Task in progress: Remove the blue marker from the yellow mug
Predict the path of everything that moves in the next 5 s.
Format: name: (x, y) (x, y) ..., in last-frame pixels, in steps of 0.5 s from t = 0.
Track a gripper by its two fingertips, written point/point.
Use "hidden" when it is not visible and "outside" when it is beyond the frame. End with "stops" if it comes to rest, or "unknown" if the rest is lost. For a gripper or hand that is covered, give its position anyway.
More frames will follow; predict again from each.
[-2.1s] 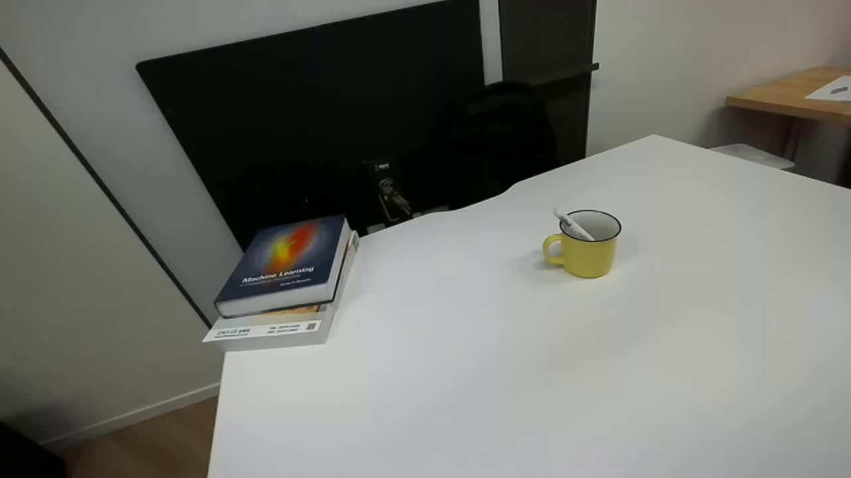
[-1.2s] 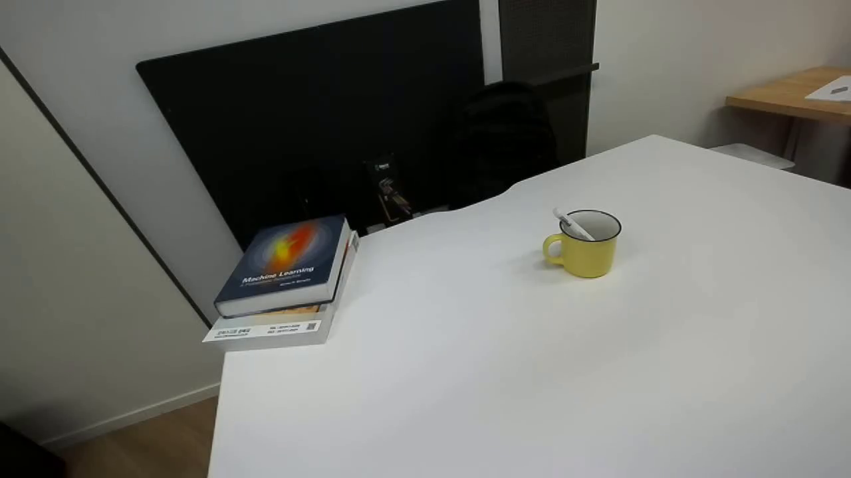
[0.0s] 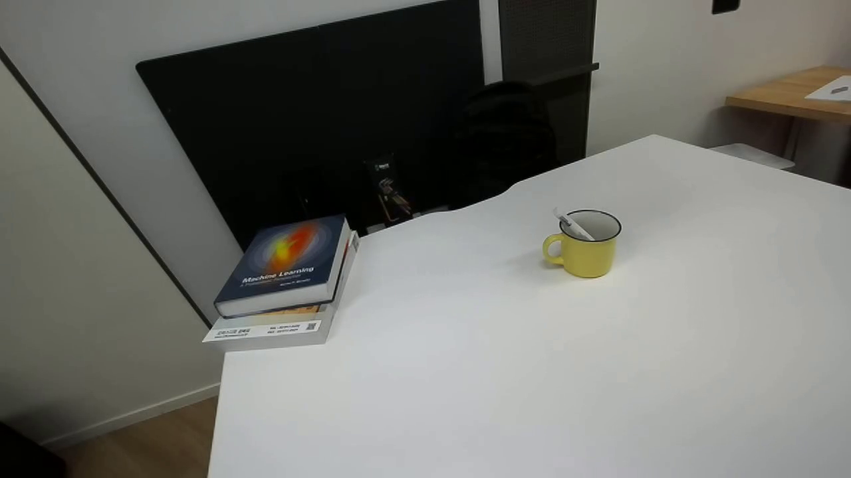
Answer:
gripper: outside/(723, 9) (672, 29)/(664, 46) (664, 44)/(654, 59) (652, 68)/(648, 87) (606, 145)/(615, 172) (583, 168)/(596, 198) (578, 178)/(589, 209) (571, 187)/(580, 219) (560, 191)/(567, 222) (557, 193)/(564, 224) (566, 194)/(574, 225)

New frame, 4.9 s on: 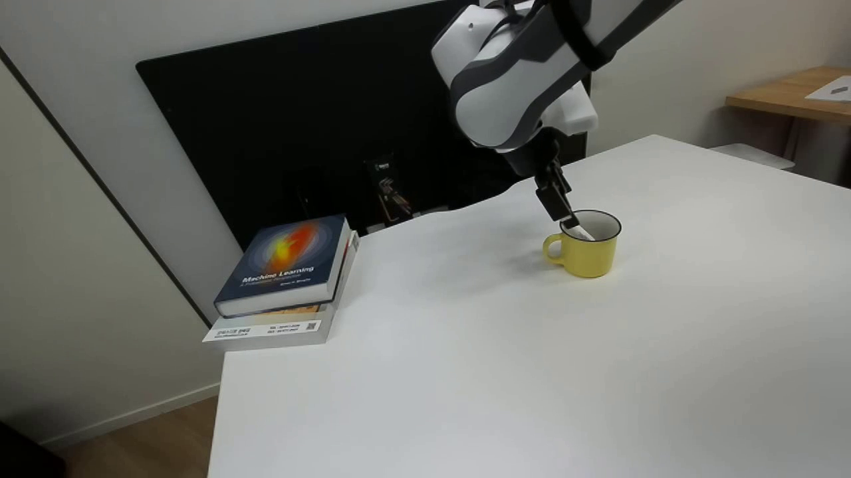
white marker with blue cap: (582, 234) (582, 234) (582, 234) (583, 234) (584, 232) (583, 228) (584, 198) (597, 170) (617, 197) (608, 238) (595, 282)
gripper: (565, 194)/(572, 225) (570, 197)/(577, 227) (566, 198)/(573, 229) (561, 202)/(568, 233) (565, 214)/(568, 229) (567, 218)/(568, 224) (563, 181)/(564, 187) (577, 140)/(577, 145) (596, 165)/(596, 167) (583, 195)/(583, 195) (560, 262)/(560, 265)

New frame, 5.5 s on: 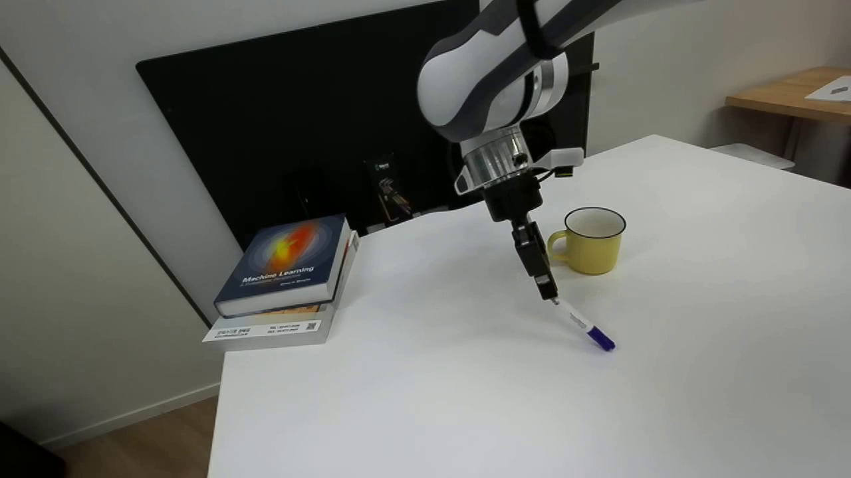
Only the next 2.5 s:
white marker with blue cap: (582, 323) (568, 336) stops
gripper: (550, 294)/(551, 298) (546, 299)/(547, 316) (532, 264)/(530, 288) (526, 221)/(504, 246) (526, 183)/(491, 206) unknown

